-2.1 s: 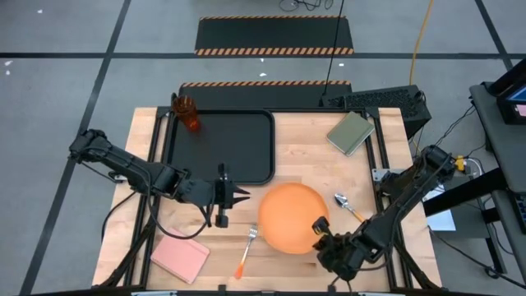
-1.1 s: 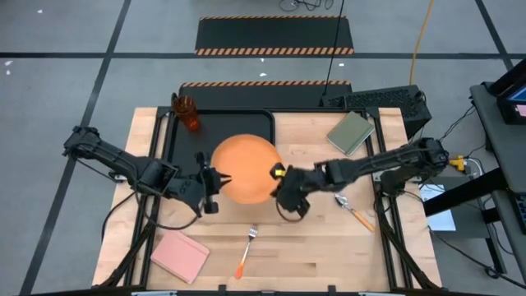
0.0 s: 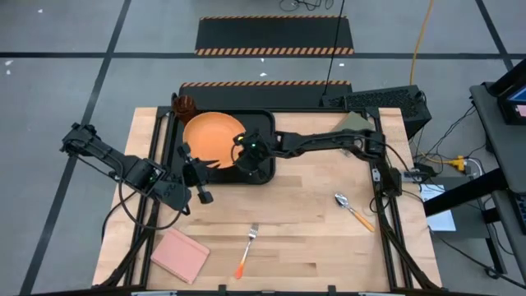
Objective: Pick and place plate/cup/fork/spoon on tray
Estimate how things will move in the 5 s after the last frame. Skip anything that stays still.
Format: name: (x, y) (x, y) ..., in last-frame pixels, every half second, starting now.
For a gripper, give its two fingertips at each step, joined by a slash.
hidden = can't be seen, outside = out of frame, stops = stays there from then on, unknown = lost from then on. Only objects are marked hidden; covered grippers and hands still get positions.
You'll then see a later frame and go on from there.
robot's left gripper: (219, 161)/(221, 164) (219, 161)/(221, 164) (219, 161)/(221, 164) (219, 161)/(221, 164) (219, 161)/(221, 164) (219, 161)/(221, 164) (219, 161)/(221, 164) (220, 161)/(221, 164) (220, 161)/(221, 164) (220, 161)/(221, 164) (229, 171)/(230, 174)
robot's right gripper: (233, 164)/(233, 164) (234, 167)/(234, 167) (234, 167)/(234, 167) (234, 167)/(233, 164) (234, 164)/(233, 161) (247, 150)/(247, 148) (250, 144)/(250, 144) (248, 142)/(248, 142) (245, 143)/(245, 143) (253, 153)/(253, 153) (287, 179)/(288, 177)

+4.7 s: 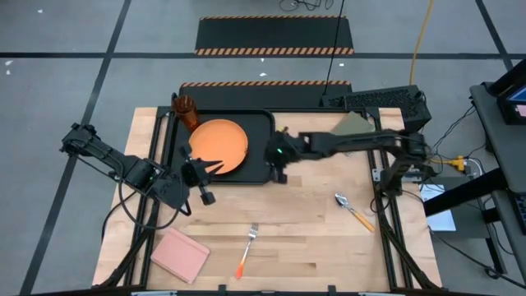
robot's left gripper: (223, 161)/(224, 164) (235, 177)/(236, 181) (243, 198)/(243, 201) (238, 211)/(238, 215) (237, 214)/(238, 217) (237, 213)/(237, 217) (237, 213)/(238, 216) (250, 239)/(248, 248) (256, 267)/(254, 284) (264, 269)/(265, 285) (259, 268)/(263, 283)
robot's right gripper: (265, 161)/(265, 161) (301, 191)/(301, 189) (324, 199)/(325, 198) (338, 206)/(339, 204) (345, 209)/(349, 204) (348, 209)/(352, 204) (345, 215)/(350, 210) (331, 222)/(334, 216) stops

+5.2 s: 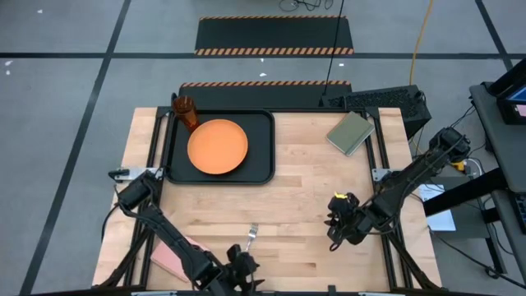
fork with orange handle: (247, 251) (247, 251) (247, 251) (247, 250) (250, 248) (253, 238) (255, 217) (257, 197) (278, 198) (285, 202) (286, 204)
robot's left gripper: (260, 265)/(265, 279) (253, 248)/(261, 259) (243, 239)/(252, 248) (243, 238)/(251, 246) (251, 239)/(252, 239) (255, 229)/(255, 230) (260, 220)/(260, 221) (261, 191)/(262, 191) (282, 191)/(283, 192) (291, 196)/(291, 196) (297, 202)/(297, 203)
robot's right gripper: (325, 222)/(328, 217) (312, 225)/(314, 218) (312, 224)/(314, 218) (312, 224)/(314, 218) (312, 224)/(313, 218) (309, 217)/(311, 211) (309, 211)/(312, 205) (298, 209)/(299, 203) (280, 220)/(281, 212) stops

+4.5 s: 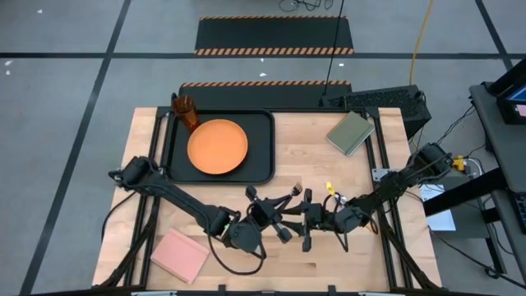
fork with orange handle: (285, 202) (286, 204) (287, 207) (289, 209) (292, 212) (293, 213) (292, 215) (292, 223) (293, 232) stops
robot's left gripper: (291, 196)/(291, 196) (297, 202)/(297, 203) (295, 204)/(295, 205) (293, 208)/(294, 208) (298, 206)/(298, 207) (299, 209)/(299, 210) (289, 209)/(291, 213) (258, 209)/(262, 219) (281, 217)/(283, 231) (288, 223)/(288, 234) (293, 227)/(292, 237)
robot's right gripper: (278, 220)/(279, 212) (278, 221)/(279, 215) (280, 219)/(280, 217) (283, 221)/(285, 208) (282, 224)/(283, 211) (282, 217)/(282, 216) (282, 219)/(282, 218) (279, 233)/(279, 233) (288, 241)/(288, 241) stops

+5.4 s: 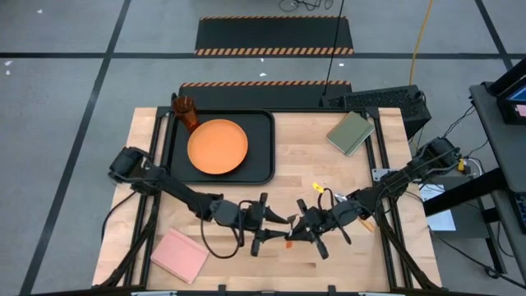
fork with orange handle: (290, 231) (288, 220) (288, 219) (289, 217) (283, 208) (270, 195) (269, 192) (271, 192) (272, 189) (271, 182) (270, 181)
robot's left gripper: (289, 225)/(288, 235) (287, 222)/(287, 232) (289, 220)/(290, 224) (291, 220)/(291, 221) (287, 212)/(287, 212) (270, 193)/(270, 193) (273, 193)/(273, 194) (275, 193)/(276, 193) (272, 189)/(272, 189) (271, 181)/(271, 182) (270, 180)/(271, 180)
robot's right gripper: (285, 239)/(285, 239) (281, 224)/(281, 224) (281, 221)/(281, 221) (281, 220)/(281, 219) (282, 219)/(283, 209) (286, 204)/(291, 192) (283, 201)/(289, 191) (276, 201)/(282, 191) (274, 187)/(279, 179) (271, 179)/(274, 174) (270, 176)/(270, 175)

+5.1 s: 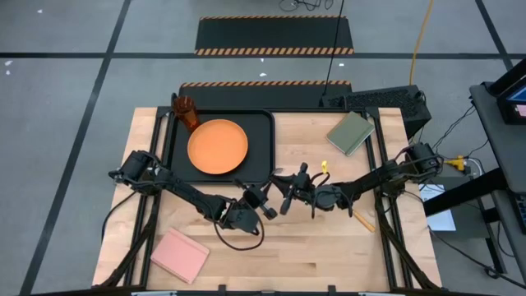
fork with orange handle: (270, 181) (270, 173) (266, 155) (262, 149) (258, 152) stops
robot's left gripper: (271, 181)/(272, 182) (261, 181)/(267, 190) (235, 166)/(241, 174) (236, 152)/(241, 158) (238, 151)/(243, 157) (242, 152)/(247, 159) (246, 151)/(251, 159) stops
robot's right gripper: (270, 176)/(270, 175) (270, 169)/(270, 169) (264, 152)/(264, 152) (255, 147)/(255, 147) (257, 141)/(257, 141) (255, 138)/(256, 138) (251, 146)/(251, 146) (251, 146)/(252, 146) (252, 145)/(254, 145) (253, 159)/(256, 158) (257, 164)/(258, 164)

